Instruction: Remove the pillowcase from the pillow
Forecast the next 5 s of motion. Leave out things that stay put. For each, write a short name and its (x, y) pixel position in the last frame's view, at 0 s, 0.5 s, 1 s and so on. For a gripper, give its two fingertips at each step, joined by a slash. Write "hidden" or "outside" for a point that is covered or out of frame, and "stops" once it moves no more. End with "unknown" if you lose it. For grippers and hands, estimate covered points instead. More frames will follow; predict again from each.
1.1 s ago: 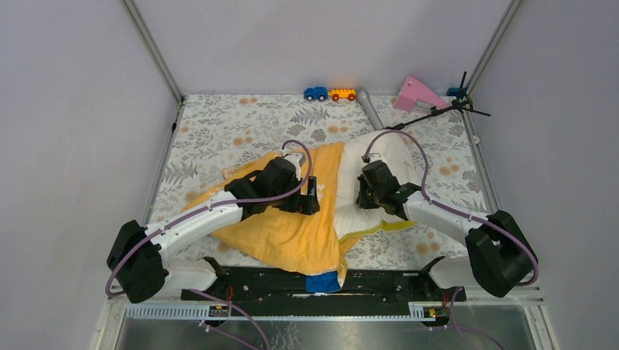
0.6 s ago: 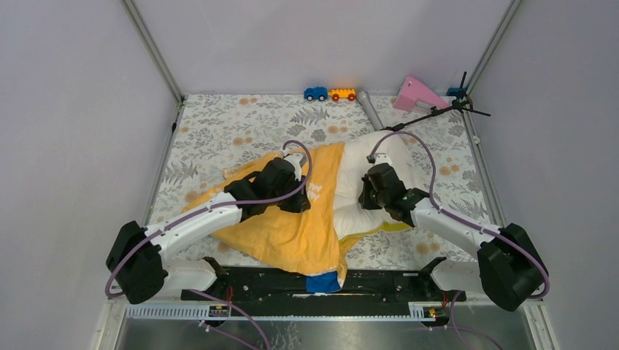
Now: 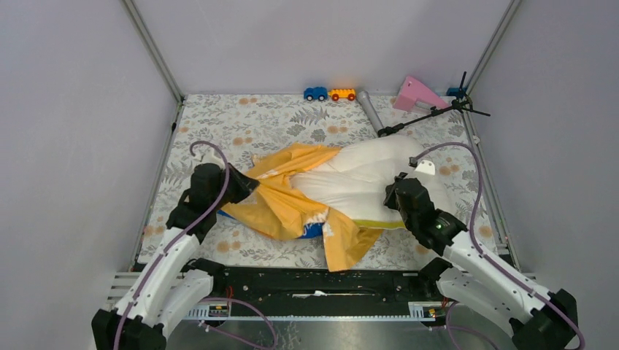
white pillow with yellow edge: (366, 186) (358, 188) (377, 180) (390, 165) (393, 183) (414, 170) (377, 119) (386, 155) (346, 183) stops
yellow and blue pillowcase: (295, 200) (288, 201) (295, 202) (297, 197) (280, 201) (267, 193) (245, 158) (250, 125) (235, 137) (235, 131) (235, 131)
robot's left gripper: (256, 182)/(256, 181) (229, 181)/(229, 180) (270, 186)/(270, 186) (246, 180)/(246, 180) (195, 178)/(195, 178) (226, 151)/(226, 151) (214, 80)/(214, 80) (223, 55)/(224, 55) (225, 123)/(253, 114) (244, 173)/(269, 167) (223, 171)/(249, 165)
robot's right gripper: (390, 187)/(390, 187) (398, 185)/(398, 185) (391, 176)/(391, 176) (417, 147)/(417, 147) (439, 154)/(439, 154) (424, 150)/(424, 150) (386, 98)/(386, 98) (391, 136)/(392, 137) (353, 145)/(379, 148) (372, 167)/(399, 168) (404, 170)/(429, 177)

